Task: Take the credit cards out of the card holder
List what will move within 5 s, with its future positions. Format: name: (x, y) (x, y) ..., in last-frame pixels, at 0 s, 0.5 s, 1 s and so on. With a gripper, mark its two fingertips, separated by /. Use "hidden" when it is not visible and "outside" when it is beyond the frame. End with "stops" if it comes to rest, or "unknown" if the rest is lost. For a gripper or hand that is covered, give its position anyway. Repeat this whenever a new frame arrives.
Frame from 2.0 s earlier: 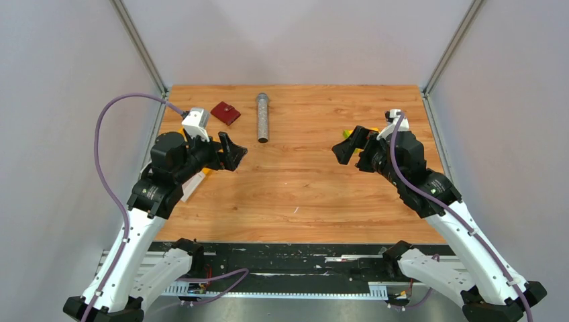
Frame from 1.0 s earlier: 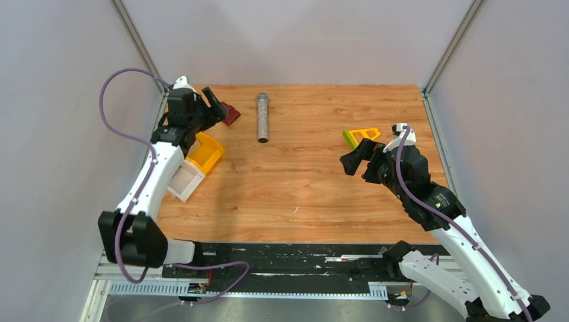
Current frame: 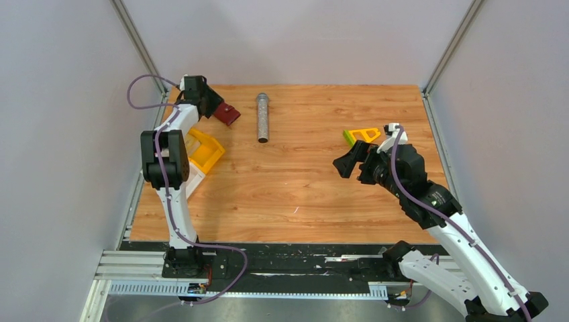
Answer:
red card holder: (226, 113) (226, 113) (226, 113) (226, 113) (226, 113) (228, 113) (228, 114) (228, 115) (229, 116) (232, 124) (238, 138)
robot's left gripper: (215, 109)/(223, 99) (229, 113)/(236, 104) (224, 115)/(231, 105) (224, 120)/(229, 109) (225, 120)/(229, 112) (233, 131)/(239, 124) (230, 132)/(236, 122) (227, 127)/(232, 117) (231, 122)/(231, 121) (234, 130)/(234, 130) (237, 148)/(238, 147)
robot's right gripper: (335, 162)/(359, 165) (336, 162)/(360, 165) (341, 162)/(365, 164) (340, 162)/(365, 164) (341, 162)/(365, 164) (342, 162)/(366, 164) (343, 162)/(367, 164) (346, 161)/(370, 163) (347, 162)/(371, 165) (350, 164)/(373, 167) (354, 169)/(376, 171)

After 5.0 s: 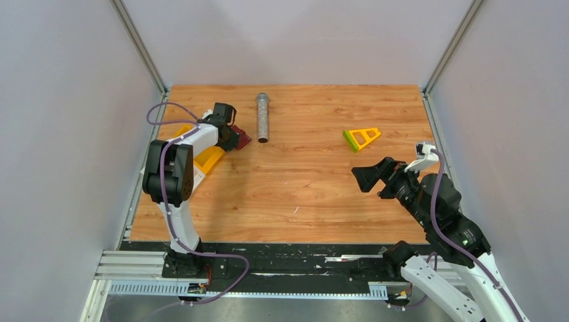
red card holder: (237, 137) (244, 149) (259, 178) (270, 190) (280, 202) (282, 204) stops
robot's left gripper: (237, 146)/(237, 146) (241, 158)/(241, 158) (253, 187)/(254, 187) (272, 212)/(276, 211) (257, 198)/(276, 198) (240, 194)/(263, 193) (232, 196)/(252, 189) (233, 196)/(251, 188) (237, 199)/(253, 192) (246, 201)/(259, 195) (263, 202)/(271, 197)
robot's right gripper: (354, 169)/(376, 171) (354, 171)/(375, 173) (352, 175)/(373, 177) (346, 189)/(366, 192) (337, 195)/(351, 200) (312, 194)/(325, 196) (285, 190)/(294, 190) (279, 199)/(287, 198) (284, 199)/(288, 199) stops

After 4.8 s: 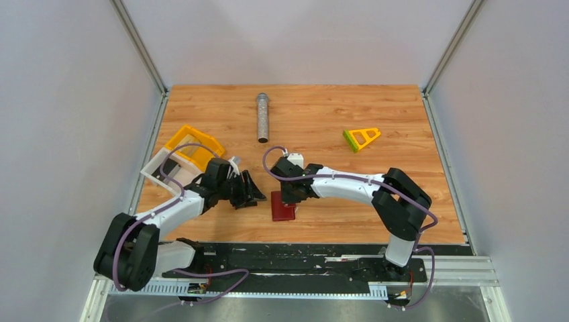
robot's left gripper: (257, 203)/(266, 198) (274, 202)/(278, 199) (275, 203)/(277, 201) (273, 204)/(277, 202) (266, 199)/(278, 193) (267, 200)/(276, 196) (267, 202)/(269, 202) (266, 204)/(268, 204) (265, 207)/(268, 206) stops
robot's right gripper: (287, 200)/(287, 200) (287, 202)/(287, 202) (289, 202)/(289, 202) (290, 196)/(290, 196) (287, 194)/(287, 194) (291, 195)/(291, 195) (306, 201)/(309, 201) (297, 195)/(307, 195) (291, 203)/(300, 203) (285, 207)/(293, 207) (288, 200)/(299, 200)

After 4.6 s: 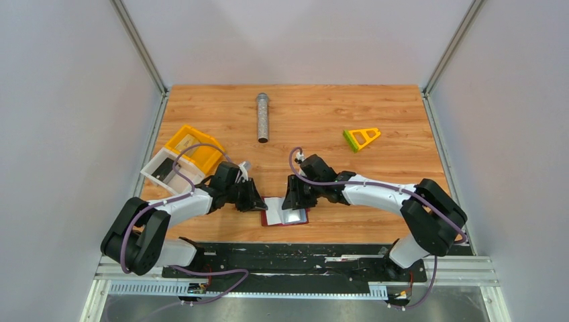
robot's left gripper: (265, 209)/(268, 208) (265, 209)/(268, 208) (265, 209)/(268, 208) (265, 209)/(268, 208) (266, 208)/(268, 207) (266, 208)/(268, 207) (266, 209)/(269, 207) (259, 196)/(265, 192) (269, 197)/(273, 195) (275, 205)/(278, 204) (276, 207)/(281, 205)
robot's right gripper: (283, 207)/(291, 207) (289, 199)/(299, 199) (288, 203)/(298, 203) (284, 204)/(291, 204) (287, 199)/(298, 199) (287, 202)/(296, 202) (278, 204)/(285, 204) (269, 212)/(276, 212) (267, 216)/(274, 215) (280, 204)/(285, 204) (292, 200)/(295, 200)

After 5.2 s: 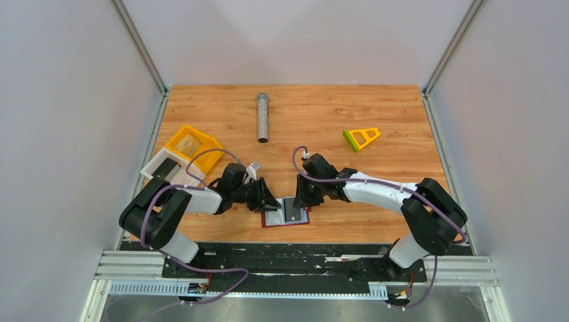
black credit card: (293, 210) (292, 210) (291, 210) (291, 210) (290, 210) (290, 210) (288, 210) (284, 210) stops

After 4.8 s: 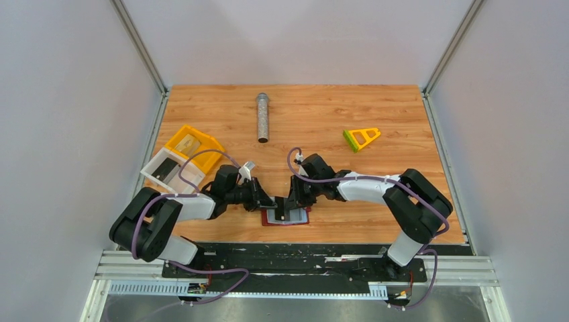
black credit card: (282, 208) (279, 205) (275, 202) (277, 202) (280, 205) (280, 203) (284, 169) (281, 166) (277, 165) (246, 150) (199, 152)
robot's left gripper: (276, 206)/(277, 205) (276, 205)/(276, 205) (270, 200)/(270, 200) (274, 197)/(274, 197) (276, 199)/(276, 199) (271, 193)/(276, 194) (261, 176)/(268, 178) (267, 174)/(271, 174) (269, 170)/(269, 170) (247, 155)/(247, 155) (194, 157)/(194, 157)
robot's right gripper: (286, 207)/(288, 207) (285, 207)/(288, 207) (288, 208)/(292, 207) (283, 188)/(288, 185) (279, 194)/(281, 189) (281, 192)/(281, 192) (290, 159)/(290, 159) (287, 156)/(287, 156) (287, 158)/(289, 158) (297, 177)/(301, 178) (301, 196)/(305, 197)

